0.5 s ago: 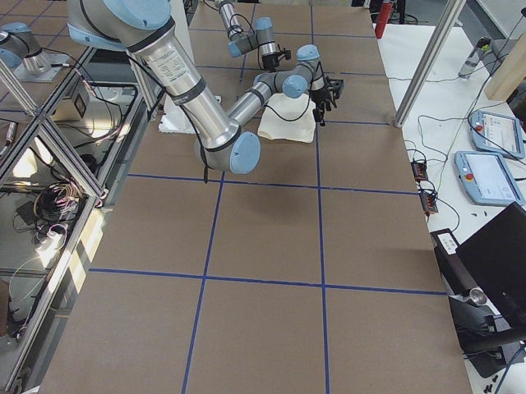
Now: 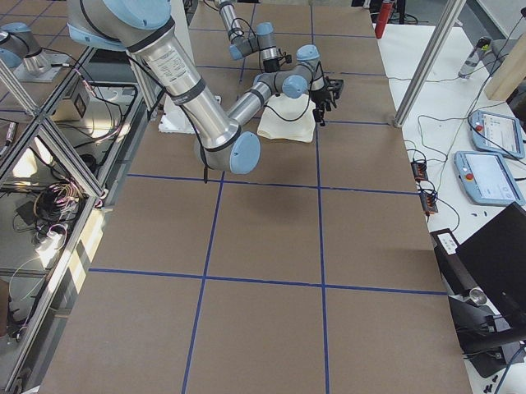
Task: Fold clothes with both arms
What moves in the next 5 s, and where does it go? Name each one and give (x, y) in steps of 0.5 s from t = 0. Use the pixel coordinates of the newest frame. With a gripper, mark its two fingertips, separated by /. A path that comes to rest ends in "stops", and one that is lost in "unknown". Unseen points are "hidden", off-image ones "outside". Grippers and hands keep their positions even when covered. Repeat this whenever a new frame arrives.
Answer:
robot's left gripper: (277, 97)/(278, 99) (277, 98)/(278, 100) (281, 91)/(282, 93) (290, 67)/(288, 72) (302, 30)/(297, 39) outside/(298, 1) outside outside stops
robot's right gripper: (328, 112)/(323, 126) (328, 112)/(323, 126) (328, 110)/(324, 125) (329, 119)/(329, 134) (323, 158)/(329, 177) (291, 217)/(294, 243) (252, 249)/(248, 277) (250, 247)/(246, 275) stops

